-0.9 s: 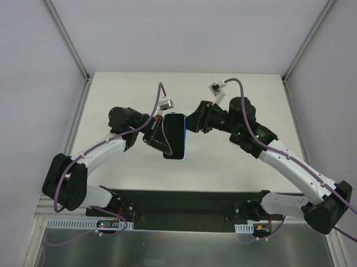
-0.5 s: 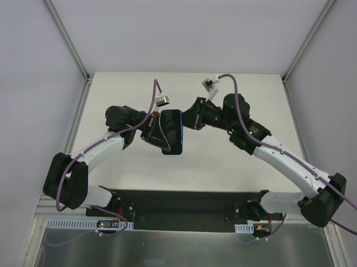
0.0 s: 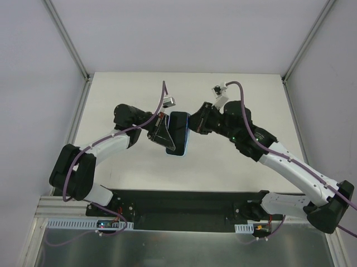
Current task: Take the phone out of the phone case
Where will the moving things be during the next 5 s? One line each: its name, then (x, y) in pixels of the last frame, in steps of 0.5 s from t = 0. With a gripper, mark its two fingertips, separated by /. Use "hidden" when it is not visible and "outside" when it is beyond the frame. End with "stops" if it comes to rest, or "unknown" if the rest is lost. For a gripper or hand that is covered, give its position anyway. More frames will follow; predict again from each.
blue phone with black screen: (178, 133) (179, 136) (181, 141) (205, 159) (206, 160) (206, 161) (206, 162) (206, 162) (206, 162) (206, 162) (203, 161)
light blue phone case: (178, 134) (180, 137) (182, 142) (206, 160) (206, 161) (206, 162) (206, 162) (206, 162) (206, 162) (206, 162) (203, 161)
robot's left gripper: (177, 146)/(176, 145) (180, 139)/(178, 132) (172, 139)/(172, 134) (169, 129)/(171, 126) (165, 135)/(171, 131) (164, 136)/(170, 132) (164, 136)/(170, 132) (166, 139)/(173, 135) (183, 158)/(193, 154) (186, 159)/(198, 156) (186, 158)/(198, 155)
robot's right gripper: (181, 123)/(182, 123) (190, 129)/(190, 129) (186, 131)/(187, 131) (209, 149)/(210, 149) (209, 151)/(210, 151) (208, 151)/(210, 151) (207, 153)/(209, 153) (207, 153)/(209, 153) (207, 153)/(208, 153) stops

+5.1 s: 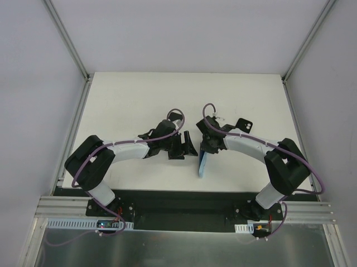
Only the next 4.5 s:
blue phone with black screen: (202, 161) (194, 160) (186, 160) (183, 160) (182, 160) (180, 158) (173, 155) (159, 147) (151, 153) (149, 157)
light blue phone case: (203, 161) (195, 161) (187, 160) (184, 160) (184, 160) (184, 161) (195, 165) (206, 151) (205, 147) (205, 146)
robot's left gripper: (186, 158)/(198, 155) (186, 159)/(198, 156) (182, 159)/(193, 157) (176, 154)/(188, 152) (174, 155)/(185, 154) (180, 153)/(183, 153) (173, 152)/(174, 152) (160, 142)/(161, 142) (148, 149)/(150, 149) (150, 152)/(157, 155)
robot's right gripper: (204, 152)/(205, 153) (193, 153)/(194, 153) (185, 152)/(186, 153) (182, 153)/(183, 153) (182, 153)/(183, 154) (185, 154)/(186, 154) (198, 158)/(199, 159) (207, 141)/(208, 142) (200, 135)/(212, 140) (229, 127)/(246, 135)

